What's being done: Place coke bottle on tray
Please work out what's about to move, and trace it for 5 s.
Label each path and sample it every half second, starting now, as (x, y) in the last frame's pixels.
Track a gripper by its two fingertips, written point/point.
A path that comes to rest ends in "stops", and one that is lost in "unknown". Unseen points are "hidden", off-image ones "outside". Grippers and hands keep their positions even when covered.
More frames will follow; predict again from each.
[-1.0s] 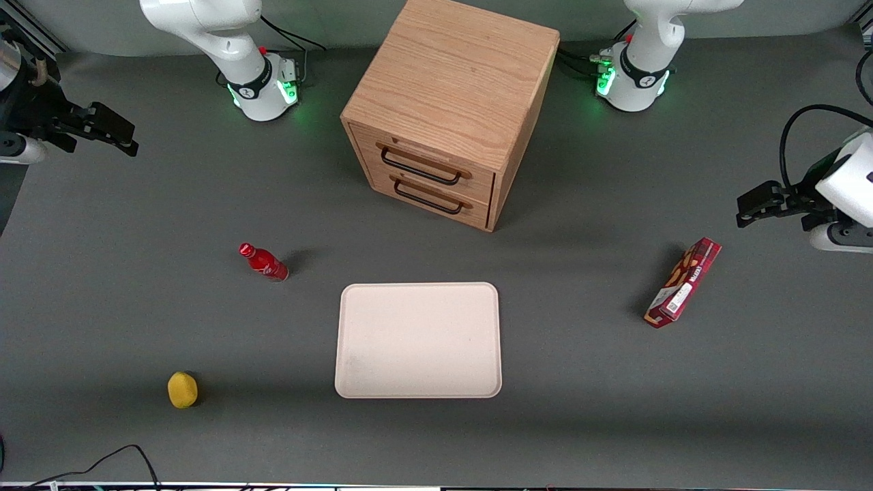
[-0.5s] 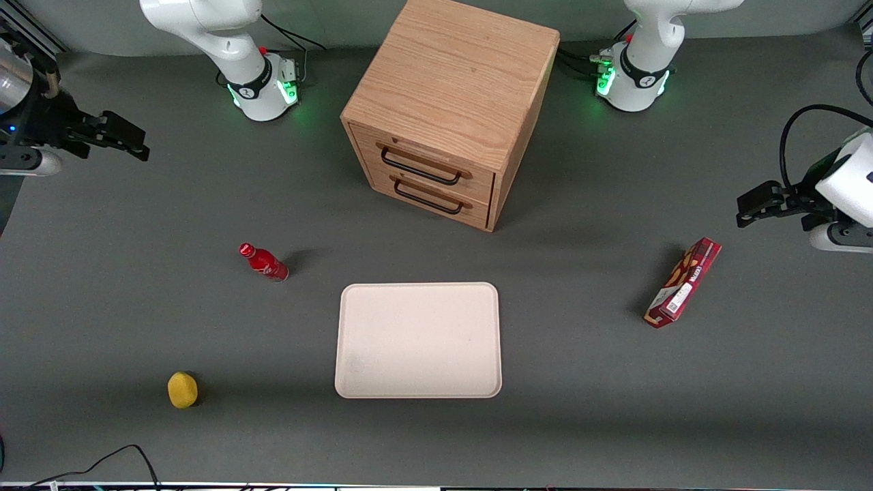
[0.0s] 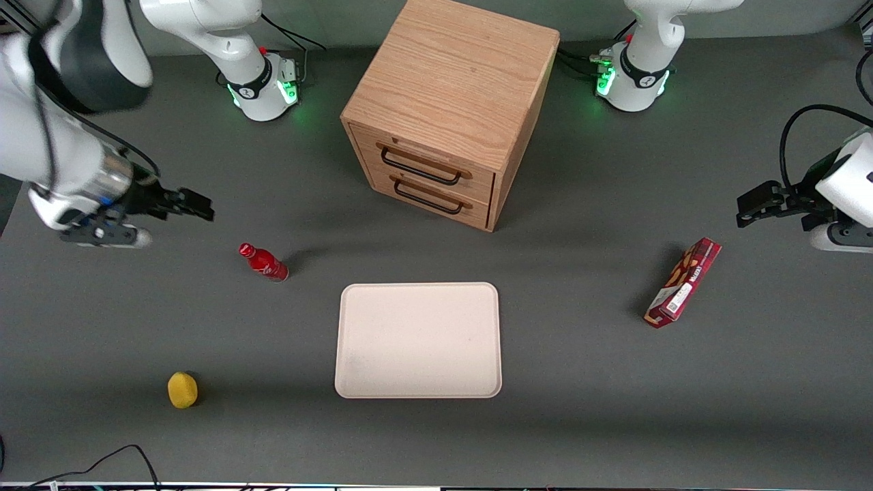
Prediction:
red coke bottle: (266, 263) (266, 263) (266, 263) (267, 262) (228, 239) (257, 284) (301, 349) (329, 375) (342, 378) (345, 369) (345, 364)
gripper: (169, 215)/(211, 216) (224, 249)/(261, 250) (242, 254)/(256, 254) (245, 252)/(257, 252) (201, 226)/(216, 225) (219, 261)/(235, 262) (278, 347)/(291, 351) (311, 367)/(323, 373) (320, 369)/(332, 374) (326, 358)/(338, 363) (321, 353)/(345, 363)

